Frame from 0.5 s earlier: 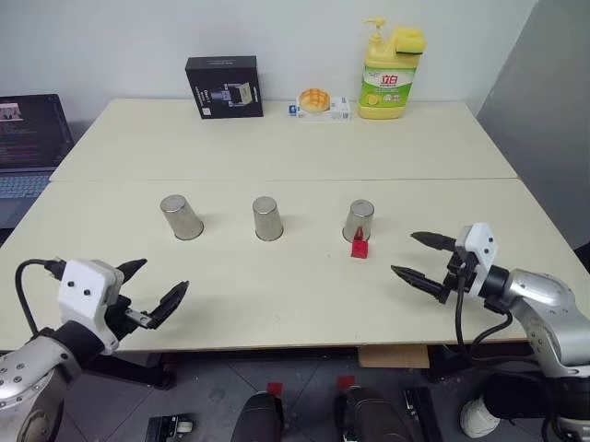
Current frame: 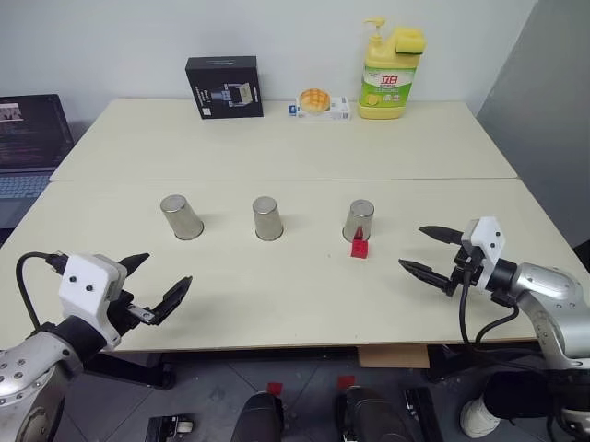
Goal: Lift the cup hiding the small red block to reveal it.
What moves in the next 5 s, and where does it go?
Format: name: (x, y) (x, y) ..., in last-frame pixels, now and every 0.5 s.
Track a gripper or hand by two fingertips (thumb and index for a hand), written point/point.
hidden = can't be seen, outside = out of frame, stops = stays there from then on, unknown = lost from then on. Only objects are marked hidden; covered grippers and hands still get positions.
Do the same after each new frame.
steel cup: (359, 221) (359, 221) (359, 221) (356, 221) (361, 217) (272, 217) (273, 217) (274, 217) (274, 217) (275, 215) (263, 213)
steel cup: (267, 219) (267, 219) (267, 219) (267, 219) (267, 219) (355, 218) stops
left gripper: (149, 254)/(192, 276) (155, 254)/(196, 277) (160, 254)/(200, 277) (164, 254)/(204, 277) (165, 255)/(205, 279) (168, 255)/(206, 279) (184, 241)/(220, 265) (221, 218)/(252, 239) (255, 200)/(281, 219) (271, 199)/(294, 215) (263, 199)/(282, 212)
right gripper: (419, 228)/(398, 260) (420, 227)/(400, 258) (422, 225)/(401, 256) (423, 224)/(402, 255) (425, 227)/(405, 257) (426, 228)/(406, 260) (405, 229)/(387, 263) (377, 232)/(363, 272) (370, 236)/(356, 279) stops
hand on the left: outside outside outside (363, 232)/(341, 221) (373, 231)/(345, 226) (291, 230)/(256, 212) (418, 164)/(399, 160) outside outside outside outside
hand on the right: outside outside outside outside (253, 215)/(233, 196) (353, 236)/(336, 228) (521, 160)/(510, 153) outside outside outside outside

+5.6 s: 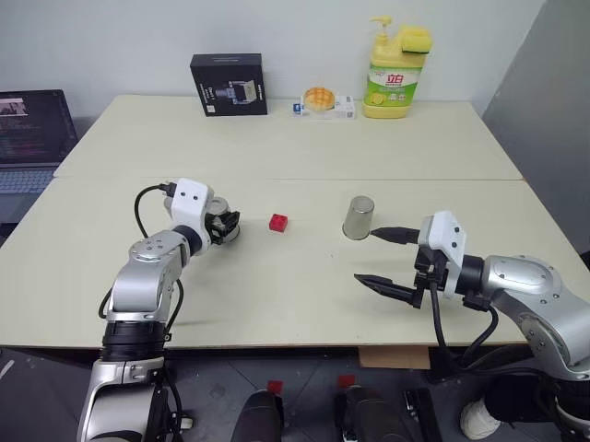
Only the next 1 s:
left gripper: (223, 203)/(240, 214) (215, 193)/(241, 208) (210, 179)/(245, 197)

